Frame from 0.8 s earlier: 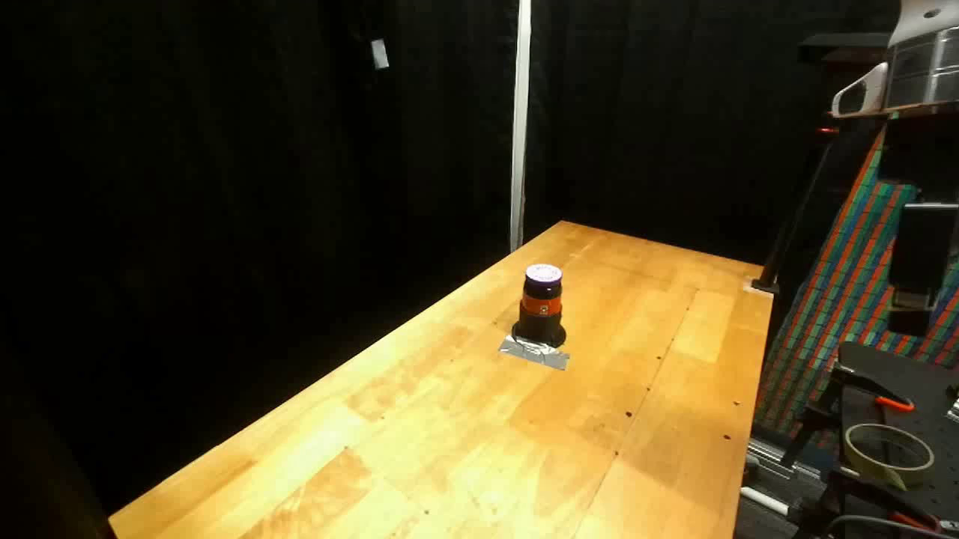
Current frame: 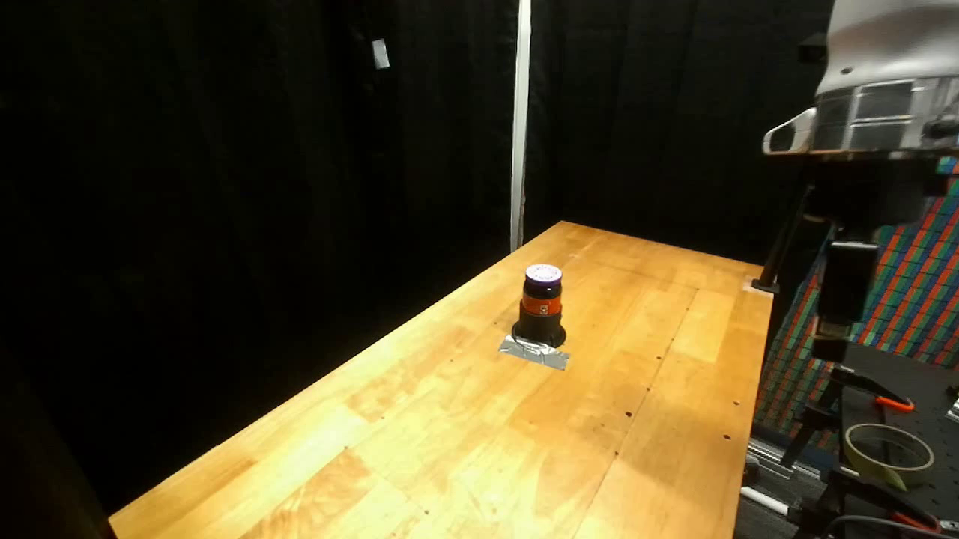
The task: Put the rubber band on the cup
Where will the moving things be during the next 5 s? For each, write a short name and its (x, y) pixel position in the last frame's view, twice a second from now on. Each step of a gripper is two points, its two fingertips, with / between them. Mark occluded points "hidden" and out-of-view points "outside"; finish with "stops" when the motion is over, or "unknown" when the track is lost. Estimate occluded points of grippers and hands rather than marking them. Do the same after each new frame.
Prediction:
rubber band: (827, 335) (685, 326) (542, 317) (516, 275) (519, 285) (517, 276) (533, 281) (546, 286) (550, 285) stops
gripper: (829, 324)/(825, 355) (671, 352)/(660, 384) (559, 315)/(538, 342) (525, 265)/(504, 291) (527, 275)/(508, 303) (524, 263)/(506, 292) (541, 264)/(528, 294) (570, 269)/(561, 300) (580, 274)/(571, 299) (587, 284)/(583, 296) (574, 287)/(573, 290)

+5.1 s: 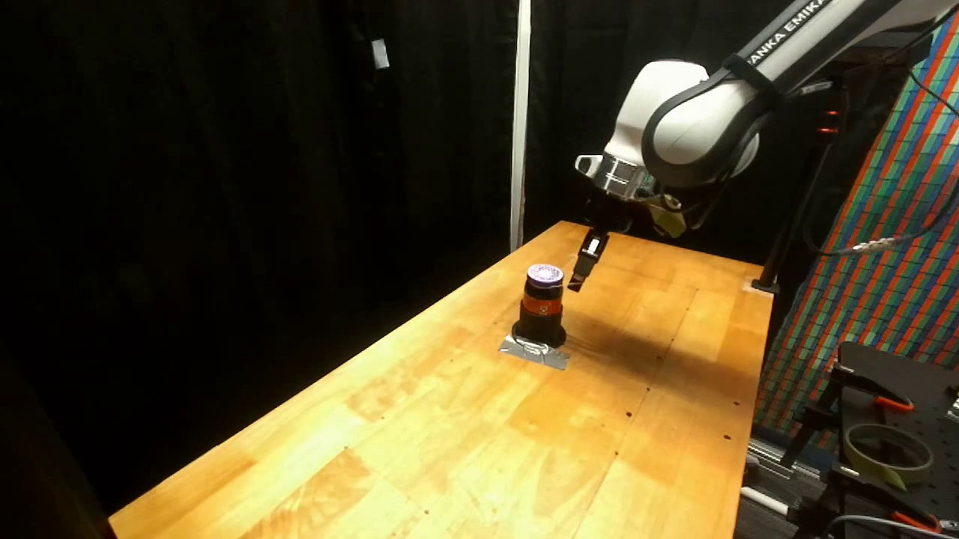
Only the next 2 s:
gripper: (574, 287)/(573, 290) (574, 288)/(572, 292) (589, 283)/(587, 287) (610, 270)/(607, 274) (608, 271)/(601, 284)

